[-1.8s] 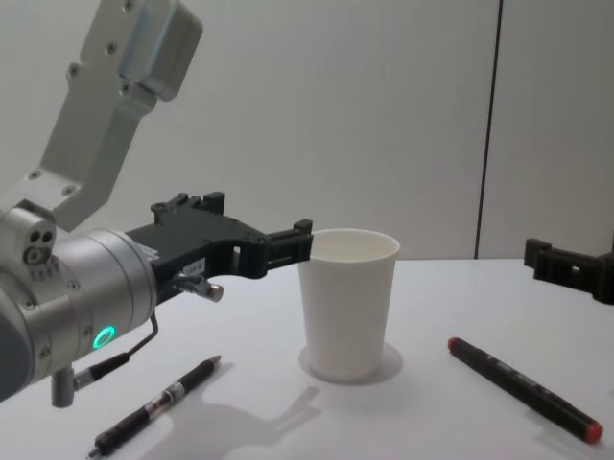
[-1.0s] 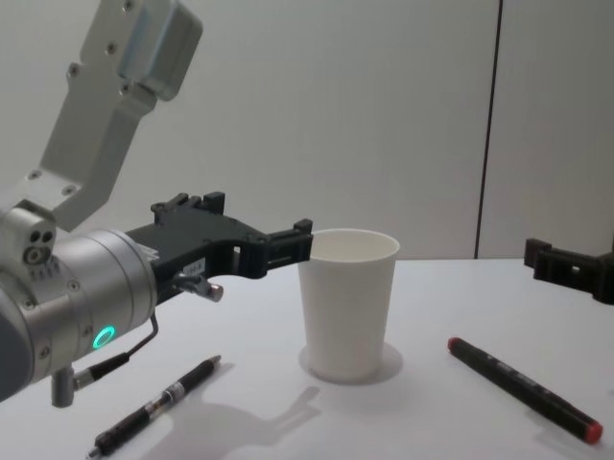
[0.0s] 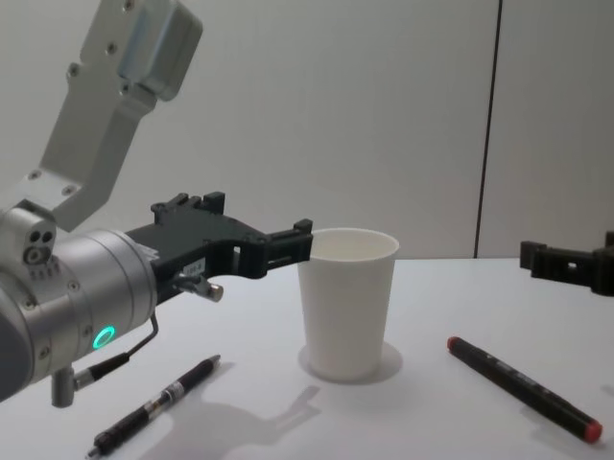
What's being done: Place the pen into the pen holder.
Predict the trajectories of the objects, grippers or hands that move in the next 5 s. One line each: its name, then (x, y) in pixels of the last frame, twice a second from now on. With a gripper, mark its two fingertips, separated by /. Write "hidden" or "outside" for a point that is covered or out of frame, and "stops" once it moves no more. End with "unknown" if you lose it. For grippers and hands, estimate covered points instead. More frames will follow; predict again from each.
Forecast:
right gripper: (526, 254)/(611, 242) (515, 272)/(594, 259) (504, 290)/(578, 275) (484, 312)/(551, 288) (465, 322)/(528, 292) (452, 326)/(508, 293) (440, 332)/(490, 297) (434, 341)/(480, 304) (432, 347)/(476, 311) (430, 352)/(471, 316) (436, 354)/(468, 326)

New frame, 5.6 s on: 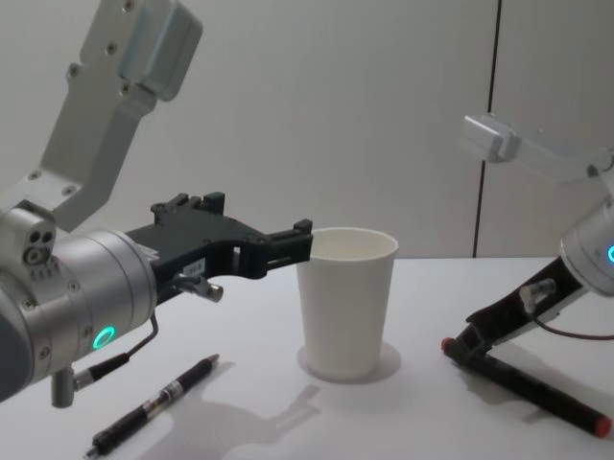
black marker with red ends: (526, 387) (523, 365) (521, 344) (521, 302) (523, 255) (519, 214) (492, 199) (466, 184) (444, 170) (424, 161) (406, 159)
right gripper: (452, 354)/(464, 342) (454, 329)/(467, 318) (457, 304)/(470, 294) (465, 257)/(479, 247) (474, 205)/(489, 193) (477, 159)/(495, 147) (461, 142)/(482, 128) (442, 126)/(466, 111) (423, 113)/(448, 98) (405, 105)/(430, 90) (387, 103)/(412, 89)

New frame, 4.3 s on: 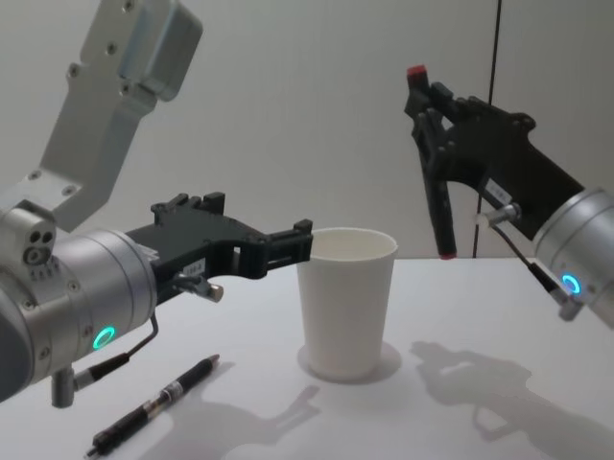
black marker with red ends: (432, 162) (414, 160) (395, 158) (382, 152) (387, 129) (388, 121) (381, 126) (366, 132) (347, 136) (329, 141) (330, 222)
white paper cup: (346, 304) (341, 304) (335, 304) (331, 304) stops
right gripper: (413, 105)/(437, 91) (394, 104)/(419, 89) (376, 102)/(401, 88) (363, 96)/(388, 81) (367, 71)/(394, 55) (369, 62)/(396, 45) (361, 67)/(389, 50) (344, 74)/(373, 57) (325, 80)/(352, 62) (304, 87)/(330, 70) (284, 95)/(332, 73)

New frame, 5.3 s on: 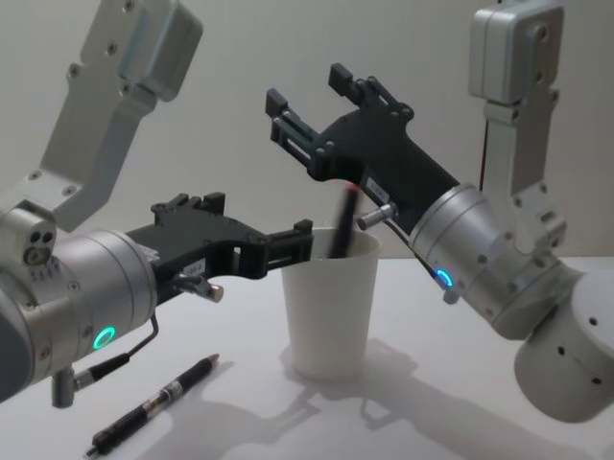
black marker with red ends: (333, 274) (347, 278) (331, 276) stops
left gripper: (217, 203)/(305, 233) (217, 203)/(305, 233) (217, 203)/(305, 233) (217, 203)/(305, 233) (217, 203)/(305, 233) (217, 203)/(305, 233) (217, 203)/(305, 233) (217, 203)/(305, 233) (217, 203)/(305, 233) (207, 214)/(295, 242) (194, 230)/(282, 255)
right gripper: (273, 100)/(337, 74) (288, 103)/(371, 71) (343, 98)/(425, 71) (410, 111)/(492, 86) (476, 124)/(558, 102) (530, 142)/(606, 123) (555, 167)/(612, 151) (566, 174)/(612, 159) (570, 177)/(612, 162) stops

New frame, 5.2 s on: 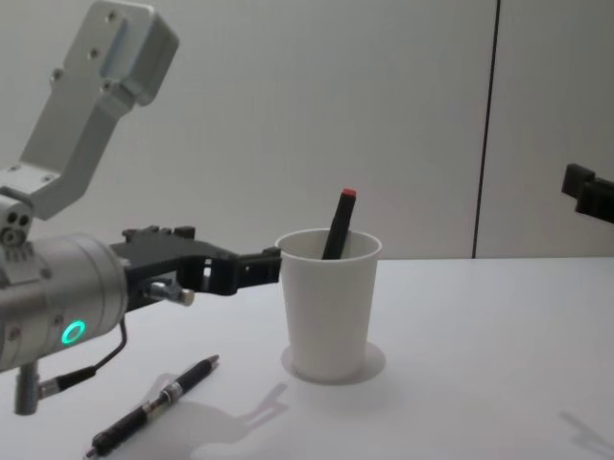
black ballpoint pen: (153, 407) (153, 407) (153, 407) (153, 407) (153, 407) (153, 407) (153, 407) (151, 407) (148, 407) (151, 411) (149, 384)
left gripper: (188, 237)/(275, 261) (150, 281)/(235, 305) (115, 306)/(201, 328) (88, 329)/(176, 351) (97, 361)/(182, 388) (104, 380)/(189, 407) (99, 383)/(178, 407) (108, 396)/(159, 412) (123, 412)/(140, 420) (127, 416)/(144, 424) (126, 388)/(142, 395)

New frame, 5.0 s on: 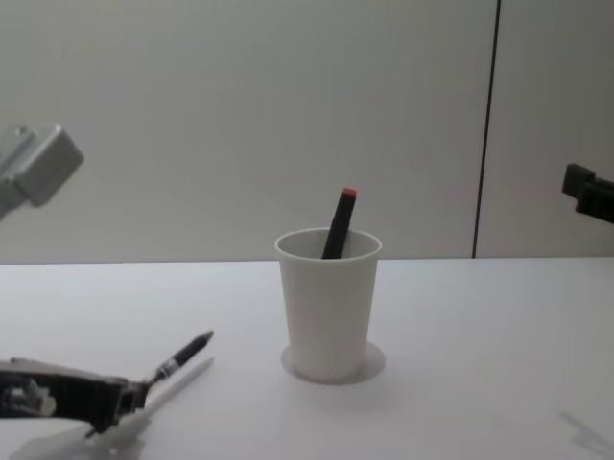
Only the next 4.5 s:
black ballpoint pen: (149, 384) (141, 328) (142, 282) (163, 242) (211, 219) (271, 208) (331, 196) (362, 190) (373, 188) (384, 185)
left gripper: (126, 388)/(142, 395) (114, 334)/(132, 341) (110, 289)/(129, 297) (127, 251)/(145, 260) (172, 231)/(191, 240) (230, 221)/(249, 231) (288, 211)/(308, 221) (317, 206)/(337, 216) (329, 205)/(348, 215) (340, 203)/(359, 213)
right gripper: (571, 177)/(612, 163) (571, 177)/(612, 163) (571, 177)/(612, 163) (571, 177)/(612, 163) (571, 177)/(612, 163) (571, 177)/(612, 163) (571, 177)/(612, 163) (571, 173)/(612, 160) (571, 166)/(612, 154) (572, 159)/(612, 149)

